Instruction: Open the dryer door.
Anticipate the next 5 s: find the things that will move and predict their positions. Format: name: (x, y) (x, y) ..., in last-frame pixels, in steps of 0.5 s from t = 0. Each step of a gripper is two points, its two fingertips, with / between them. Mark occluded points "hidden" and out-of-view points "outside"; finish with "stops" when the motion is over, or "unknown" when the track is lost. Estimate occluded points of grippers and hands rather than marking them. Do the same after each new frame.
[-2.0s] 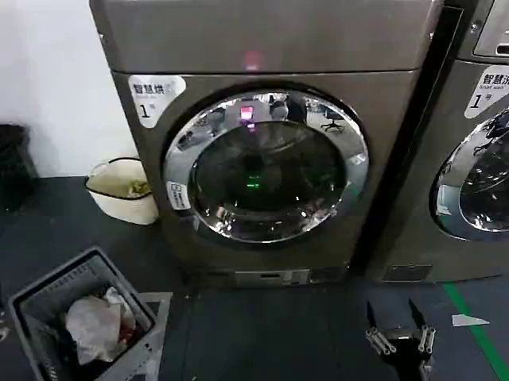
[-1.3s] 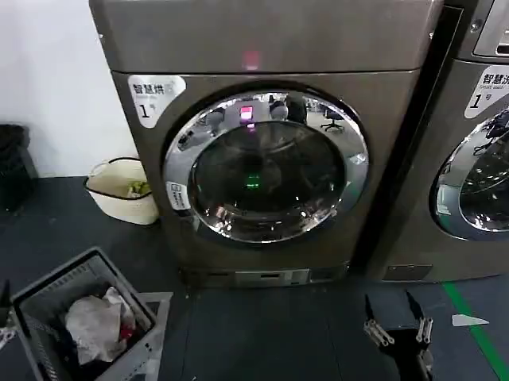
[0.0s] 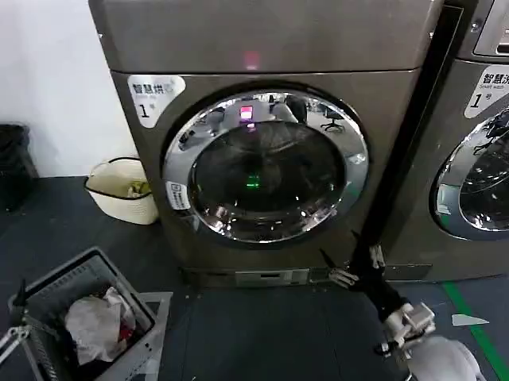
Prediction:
right gripper: (320, 248)/(352, 230) (299, 239)/(330, 218) (279, 230)/(308, 205) (260, 223)/(290, 198) (244, 222)/(273, 196) (229, 222)/(258, 193) (215, 220)/(244, 191) (201, 220)/(231, 191) (188, 219)/(219, 191) (180, 218)/(211, 190) (171, 218)/(202, 189)

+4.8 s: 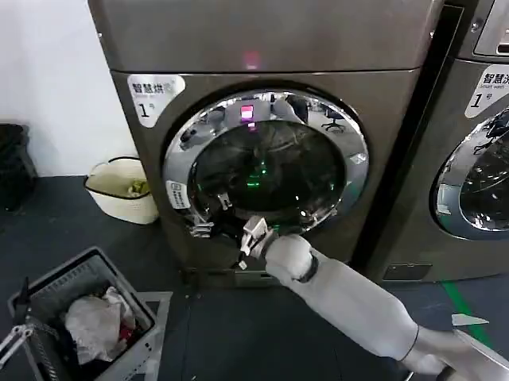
round chrome and glass dryer door: (266, 167) (266, 167) (264, 167) (262, 169) (262, 175) (262, 184) (261, 194) (263, 206) (274, 220) (285, 230) (288, 230)
left gripper: (0, 275)/(27, 277) (0, 275)/(28, 277) (0, 276)/(28, 278) (0, 276)/(26, 278) (0, 270)/(23, 272) (0, 251)/(34, 259) (13, 225)/(58, 237) (62, 195)/(107, 212) (129, 193)/(162, 224) (185, 217)/(205, 258) (217, 234)/(235, 285)
right gripper: (175, 217)/(206, 190) (165, 218)/(197, 189) (158, 219)/(190, 189) (154, 223)/(184, 190) (156, 241)/(184, 201) (161, 261)/(187, 216) (169, 288)/(191, 236) (183, 324)/(199, 261) (209, 349)/(218, 275) (249, 349)/(250, 271) (314, 309)/(309, 253)

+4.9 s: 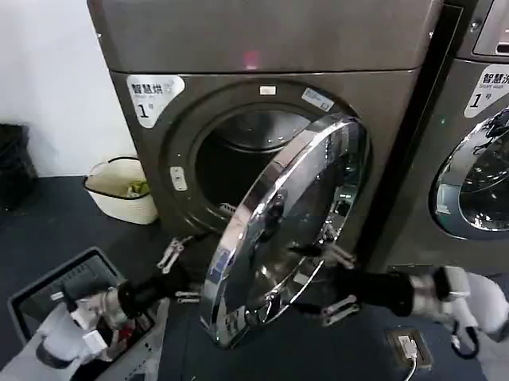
round chrome and glass dryer door: (285, 229) (302, 238) (324, 248) (372, 259) (427, 260) (458, 246) (465, 221) (461, 204) stops
left gripper: (212, 233)/(229, 284) (237, 239)/(257, 290) (265, 242)/(288, 292) (308, 238)/(330, 281) (359, 236)/(371, 275) (395, 229)/(407, 267) (398, 220)/(410, 256) (401, 217)/(414, 254) (400, 215)/(422, 255) (282, 223)/(305, 261) (186, 230)/(217, 252)
right gripper: (289, 306)/(287, 248) (411, 325)/(398, 272) (507, 340)/(488, 291) outside outside outside outside outside outside outside outside

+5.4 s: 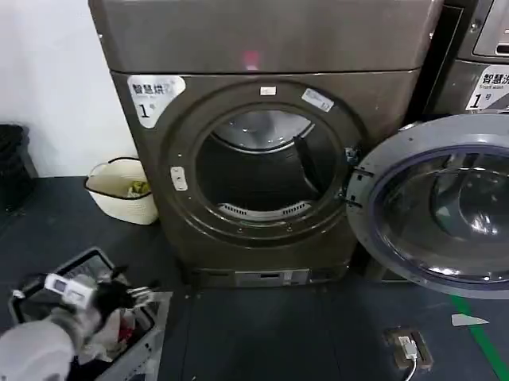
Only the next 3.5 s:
left gripper: (129, 266)/(160, 283) (110, 277)/(133, 293) (102, 294)/(126, 298) (97, 312)/(124, 302) (92, 330)/(122, 306) (86, 333)/(115, 306) (80, 333)/(111, 306) (78, 332)/(107, 309)

